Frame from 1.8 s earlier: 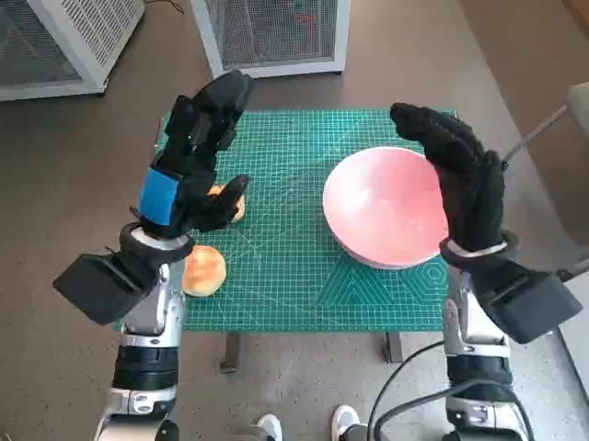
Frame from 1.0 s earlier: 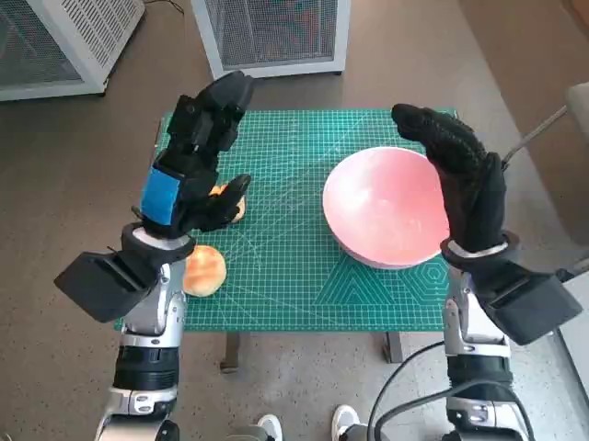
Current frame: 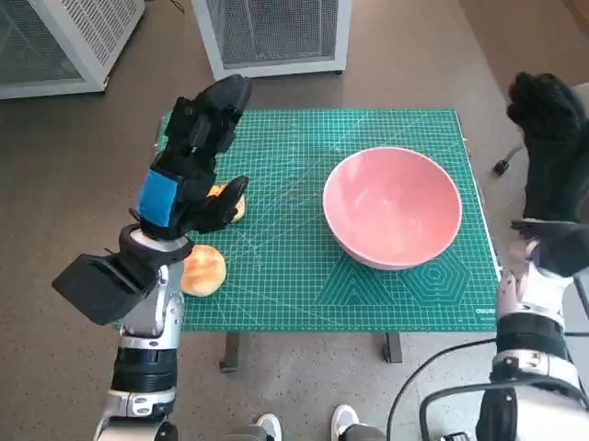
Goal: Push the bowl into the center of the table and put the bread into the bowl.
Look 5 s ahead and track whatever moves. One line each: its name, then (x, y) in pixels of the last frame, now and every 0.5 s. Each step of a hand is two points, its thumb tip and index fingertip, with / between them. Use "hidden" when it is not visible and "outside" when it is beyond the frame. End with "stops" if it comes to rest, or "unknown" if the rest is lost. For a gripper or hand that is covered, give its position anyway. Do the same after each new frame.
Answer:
pink bowl: (392, 209) (392, 209) (392, 209) (392, 209) (372, 209) (344, 214) (327, 220) stops
hand on the left: (246, 179)/(247, 81) (246, 179)/(246, 82) (244, 179)/(244, 82) (240, 179)/(240, 81) (235, 183)/(233, 85) (226, 186)/(225, 91) (217, 193)/(213, 98) (215, 192)/(207, 98) (214, 189)/(202, 97) (190, 186)/(176, 87) (202, 203)/(201, 111)
hand on the right: (587, 124)/(539, 77) (587, 136)/(549, 111) (556, 165)/(512, 156) (524, 175)/(482, 169) (494, 161)/(453, 156) (467, 141)/(424, 138) (441, 136)/(399, 135) (456, 112)/(409, 105) (475, 86)/(420, 73) (514, 101)/(414, 54) (525, 118)/(410, 65)

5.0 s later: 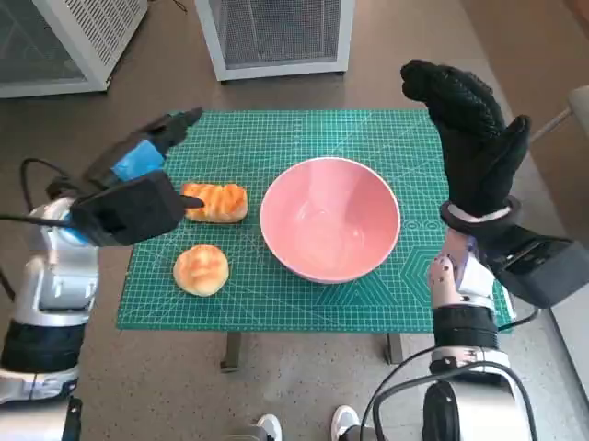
oblong ridged bread: (211, 203) (211, 203) (211, 203) hidden hidden hidden (225, 177) (262, 168) (299, 158) (310, 183) (320, 208)
hand on the left: (202, 203)/(201, 111) (207, 212)/(214, 135) (212, 219)/(226, 151) (210, 226)/(223, 164) (208, 231)/(221, 177) (211, 224)/(222, 176) (221, 200)/(232, 149) (247, 188)/(272, 137) (274, 176)/(311, 124) (285, 199)/(327, 150) (295, 222)/(342, 176)
hand on the right: (525, 118)/(410, 65) (522, 120)/(407, 67) (521, 121)/(406, 69) (526, 121)/(410, 68) (530, 120)/(413, 67) (530, 121)/(411, 69) (535, 124)/(414, 70) (534, 126)/(411, 73) (533, 129)/(408, 76) (534, 130)/(409, 78) (535, 132)/(411, 80)

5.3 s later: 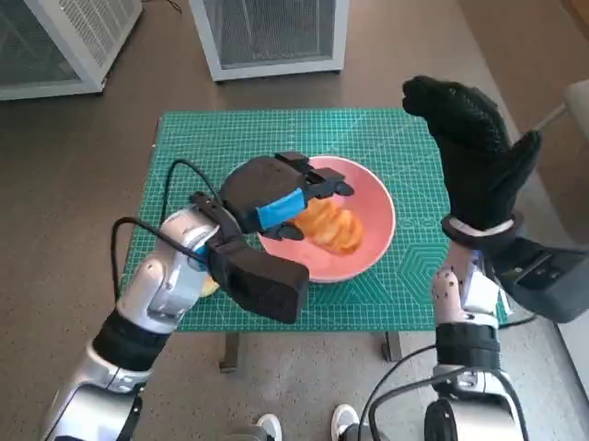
round bread bun: (199, 270) (199, 270) (199, 270) (199, 270) (199, 270) (199, 270) (199, 270) (199, 270) (200, 240) (201, 209) (217, 181)
hand on the left: (302, 235)/(352, 191) (268, 238)/(313, 164) (235, 242)/(275, 137) (183, 275)/(216, 174) (184, 299)/(216, 198) (185, 305)/(227, 220) (197, 301)/(234, 227) (201, 295)/(227, 234) (204, 266)/(229, 209) (207, 238)/(231, 183) (222, 211)/(247, 159)
hand on the right: (536, 133)/(412, 81) (534, 136)/(411, 84) (533, 138)/(410, 87) (526, 139)/(404, 90) (523, 139)/(401, 93) (528, 139)/(406, 94) (535, 136)/(410, 91) stops

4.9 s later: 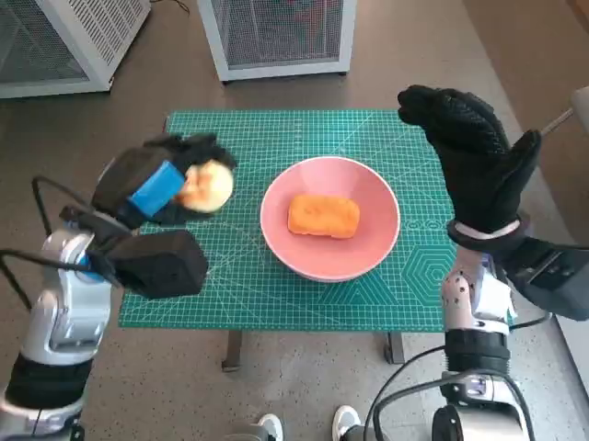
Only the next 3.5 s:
round bread bun: (202, 185) (273, 165) (312, 173) (334, 187) (329, 198) (324, 244) (326, 249) (322, 245)
hand on the left: (210, 215)/(232, 163) (271, 195)/(309, 144) (308, 201)/(348, 157) (330, 213)/(372, 168) (329, 214)/(371, 142) (312, 182)/(327, 83) (296, 153)/(291, 46) (282, 147)/(277, 42)
hand on the right: (535, 132)/(407, 91) (536, 134)/(407, 92) (542, 139)/(413, 95) (549, 145)/(420, 98) (545, 144)/(419, 98) (537, 138)/(414, 92) (535, 130)/(407, 78) (532, 124)/(404, 72)

